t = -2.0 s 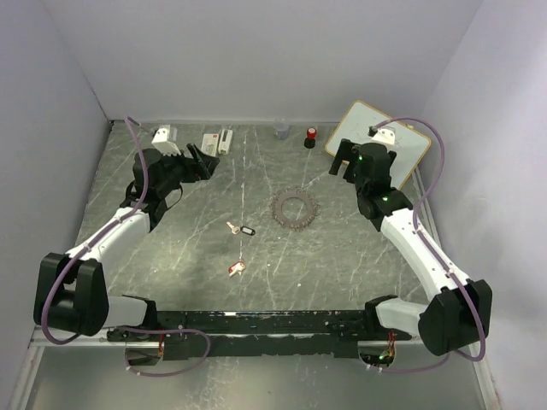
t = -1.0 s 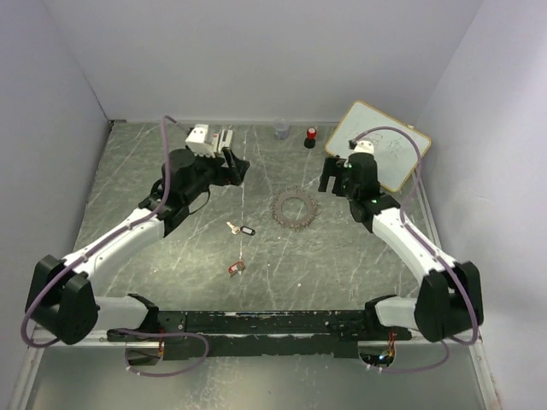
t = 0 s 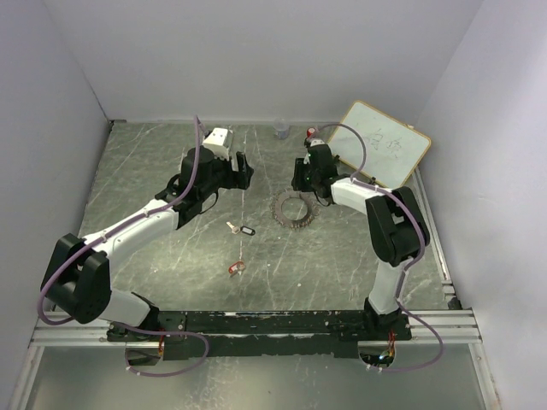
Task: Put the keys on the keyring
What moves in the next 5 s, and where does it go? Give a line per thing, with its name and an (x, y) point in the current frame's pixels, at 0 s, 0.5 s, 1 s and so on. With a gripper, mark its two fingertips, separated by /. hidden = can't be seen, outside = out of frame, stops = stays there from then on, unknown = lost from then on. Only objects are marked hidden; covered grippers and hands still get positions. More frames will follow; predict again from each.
large metal keyring disc: (295, 208) (295, 208) (291, 208) (294, 168) (273, 198) (272, 214) (271, 214) (278, 218) (290, 220) (290, 225) (285, 226)
robot's left gripper: (228, 165)/(252, 171) (227, 165)/(252, 171) (227, 166)/(251, 171) (222, 160)/(247, 165) (219, 158)/(244, 166) (226, 157)/(249, 169) (232, 159)/(253, 173) (230, 202)/(252, 209) (231, 216)/(252, 226) (234, 231)/(250, 239) (235, 252)/(249, 259)
robot's right gripper: (292, 183)/(300, 183) (294, 186)/(298, 186) (295, 183)/(296, 183) (301, 164)/(302, 163) (285, 176)/(286, 174) (280, 186)/(280, 184) (280, 189)/(281, 188) (286, 203)/(286, 201) stops

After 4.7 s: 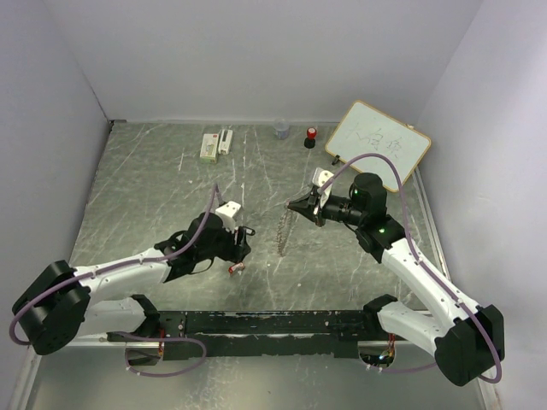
large metal keyring disc: (285, 229) (284, 223) (283, 217) (288, 227) (289, 231) (280, 235) (278, 235) (279, 233) (280, 234) stops
key with red tag: (236, 268) hidden hidden (239, 268) (248, 220) (264, 206) (276, 211) (281, 210) (283, 209) (279, 205) (271, 206)
robot's left gripper: (235, 241)/(250, 249) (236, 257)/(248, 263) (237, 259)/(247, 263) (243, 260)/(243, 260) (248, 211)/(248, 211) (262, 198)/(262, 198) (276, 205)/(276, 205) (278, 210)/(278, 210) (276, 210)/(276, 210) (277, 209)/(277, 209) (265, 193)/(265, 193)
robot's right gripper: (288, 205)/(289, 204) (288, 205)/(289, 204) (288, 205)/(288, 204) (288, 205)/(288, 204) (287, 208)/(287, 207) (282, 221)/(282, 220) (281, 222)/(281, 221) (281, 219)/(281, 217) (283, 217)/(283, 215) stops

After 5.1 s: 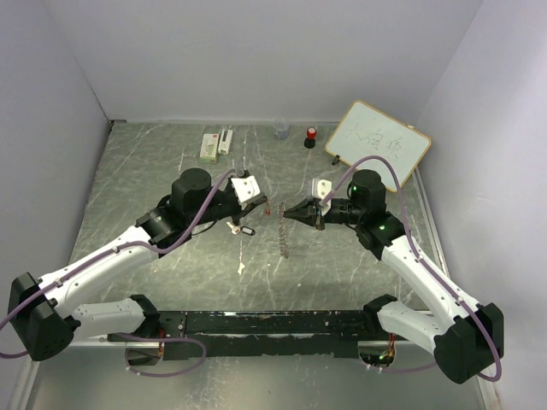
large metal keyring disc: (283, 231) (279, 234) (279, 232) (278, 229) (279, 229) (283, 229) (285, 228) (286, 226) (286, 222) (286, 219) (284, 210)
key with red tag: (268, 208) (275, 213) (277, 214) (277, 215) (275, 215) (276, 215) (276, 215) (277, 214) (279, 213) (283, 208) (283, 196)
robot's left gripper: (266, 198)/(266, 198) (272, 208)/(272, 208) (275, 211)/(275, 211) (275, 212)/(275, 212) (275, 213)/(275, 213) (276, 212)/(276, 212) (276, 211)/(276, 211) (277, 212)/(277, 212) (279, 213)/(279, 213) (281, 210)/(281, 210) (279, 205)/(280, 209)
robot's right gripper: (283, 214)/(283, 212) (282, 213)/(282, 212) (281, 211)/(281, 210) (280, 211)/(281, 209) (280, 208)/(281, 207) (281, 205)/(281, 204) (281, 202)/(282, 201) (282, 200)/(282, 199) (282, 198)/(282, 197) (282, 195)/(283, 194) (285, 191)/(286, 189)

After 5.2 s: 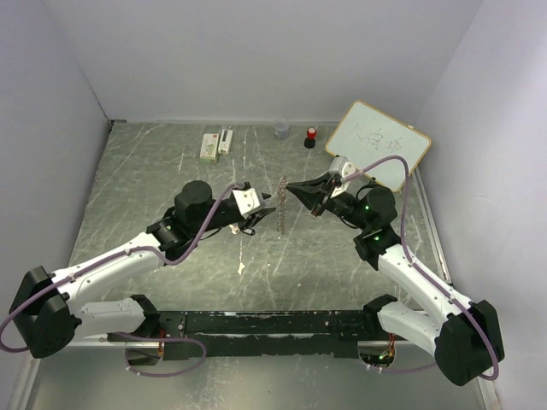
large metal keyring disc: (282, 205) (279, 208) (279, 211) (279, 213) (279, 214) (280, 212) (283, 206) (283, 212) (284, 217) (287, 215) (283, 210)
key with red tag: (283, 190) (284, 194) (284, 194) (285, 195) (285, 196) (285, 196) (285, 193) (286, 197) (288, 200) (289, 199) (289, 195)
robot's left gripper: (271, 196)/(275, 209) (265, 176)/(275, 194) (277, 179)/(284, 195) (283, 188)/(284, 192) (286, 193)/(286, 193) (284, 188)/(284, 188) (287, 188)/(287, 188) (289, 195)/(289, 195) (290, 198)/(290, 198) (289, 182)/(290, 200) (267, 169)/(276, 189)
robot's right gripper: (287, 185)/(288, 183) (288, 183)/(289, 182) (287, 187)/(288, 186) (287, 188)/(287, 187) (286, 189)/(287, 188) (290, 187)/(294, 180) (292, 192)/(297, 184) (290, 197)/(293, 190) (289, 198)/(290, 197) (290, 199)/(291, 197) (290, 194)/(291, 193)

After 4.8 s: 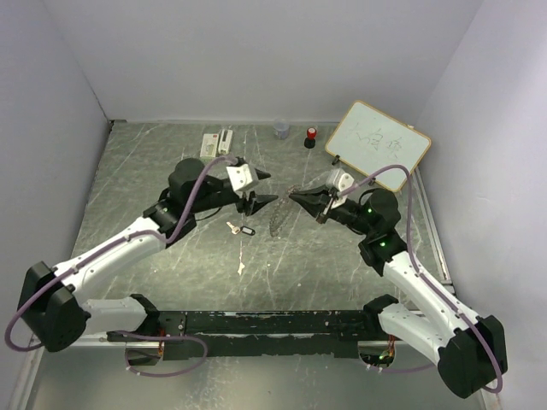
large metal keyring disc: (283, 211) (283, 208) (288, 201) (284, 202) (286, 201) (288, 197) (275, 203) (276, 205) (279, 202) (280, 210) (283, 198)
key with red tag: (289, 196) (289, 192) (291, 188) (289, 186) (289, 187) (287, 184) (284, 184) (283, 182) (283, 184) (283, 188) (280, 182)
robot's left gripper: (270, 176)/(277, 196) (270, 166)/(277, 185) (281, 179)/(283, 197) (288, 188)/(287, 204) (277, 165)/(282, 183) (282, 171)/(286, 188) (261, 160)/(271, 175) (270, 161)/(280, 175) (277, 161)/(287, 175) (277, 163)/(288, 176) (254, 155)/(269, 168)
robot's right gripper: (290, 194)/(291, 192) (290, 190)/(291, 188) (292, 184)/(292, 182) (292, 182)/(293, 180) (292, 184)/(292, 182) (289, 182)/(289, 180) (288, 182)/(288, 180) (286, 182)/(287, 181) (285, 180)/(285, 179) stops

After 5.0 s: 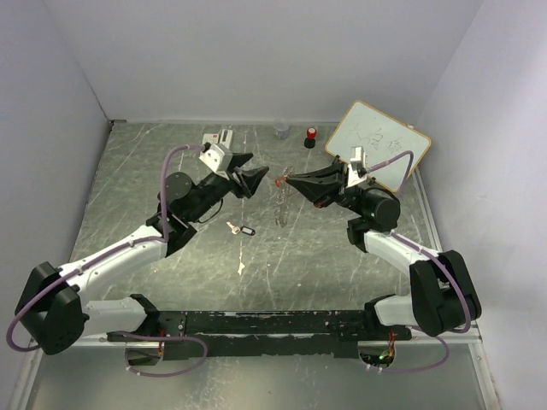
large metal keyring disc: (283, 196) (283, 193) (277, 210) (288, 199) (286, 201) (280, 187) (275, 177) (280, 180) (286, 179) (291, 175) (293, 178)
key with red tag: (279, 181) (280, 182) (279, 184) (282, 189) (283, 191) (276, 178) (268, 165) (272, 170) (277, 173) (282, 172) (281, 181)
robot's left gripper: (253, 155)/(269, 168) (275, 178)/(280, 193) (278, 180)/(281, 197) (281, 179)/(283, 193) (284, 183)/(284, 186) (283, 173)/(283, 173) (277, 152)/(277, 152) (284, 161)/(284, 161) (286, 161)/(286, 161) (291, 165)/(291, 165) (290, 177)/(290, 177)
robot's right gripper: (287, 177)/(288, 176) (287, 179)/(288, 177) (287, 181)/(287, 180) (286, 182)/(287, 181) (287, 183)/(287, 181) (295, 179)/(296, 172) (300, 161)/(308, 155) (284, 174)/(294, 169) (282, 177)/(286, 175) (292, 174)/(296, 173) (295, 173)/(313, 164)

